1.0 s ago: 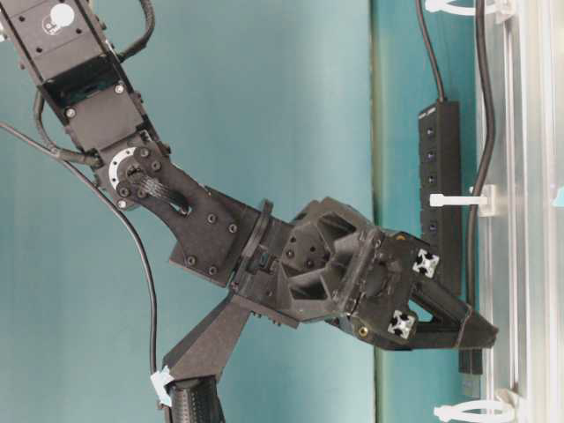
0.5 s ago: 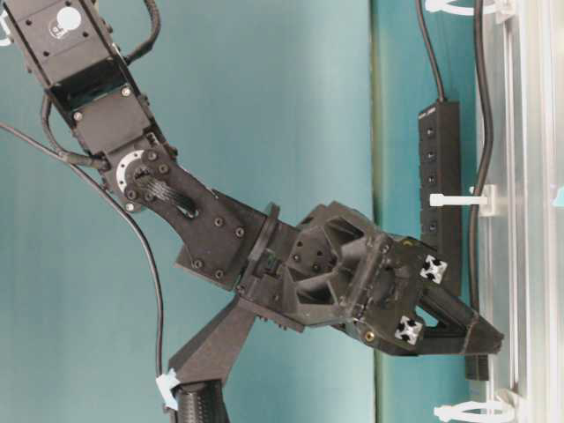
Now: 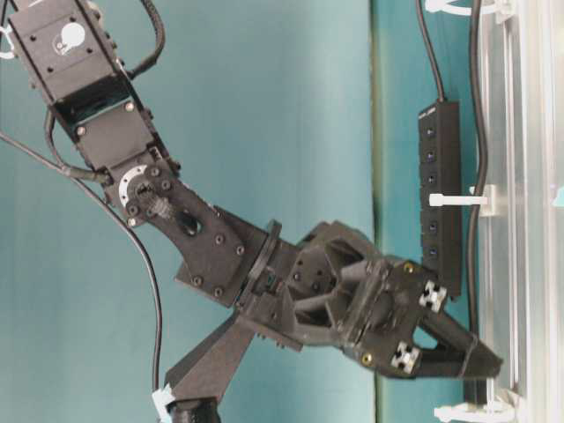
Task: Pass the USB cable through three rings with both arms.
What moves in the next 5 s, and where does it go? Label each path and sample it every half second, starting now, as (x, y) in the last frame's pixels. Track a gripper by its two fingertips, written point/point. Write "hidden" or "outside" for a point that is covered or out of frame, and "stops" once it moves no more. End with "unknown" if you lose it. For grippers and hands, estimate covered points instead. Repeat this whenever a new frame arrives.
black robot gripper: (500, 368)/(497, 365) (499, 380)/(496, 376) (498, 391)/(495, 387) (497, 402)/(494, 398) (497, 403)/(494, 399) (497, 404)/(493, 399) (497, 405)/(492, 398) (496, 405)/(492, 398) (496, 405)/(492, 398) (462, 403)/(457, 396) (427, 400)/(422, 394)

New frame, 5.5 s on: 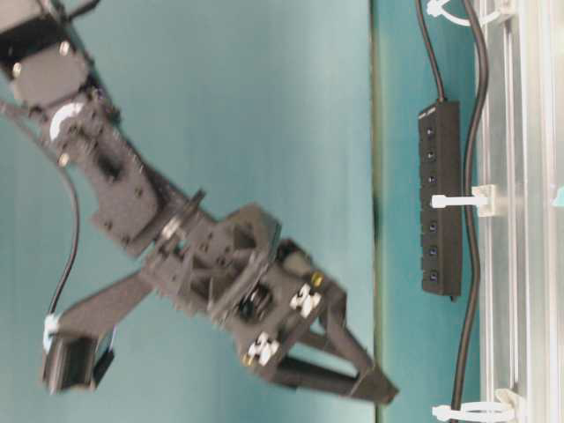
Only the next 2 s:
black robot gripper: (393, 397)/(388, 391) (374, 380)/(368, 378) (355, 363)/(349, 364) (340, 350)/(333, 353) (340, 350)/(333, 353)

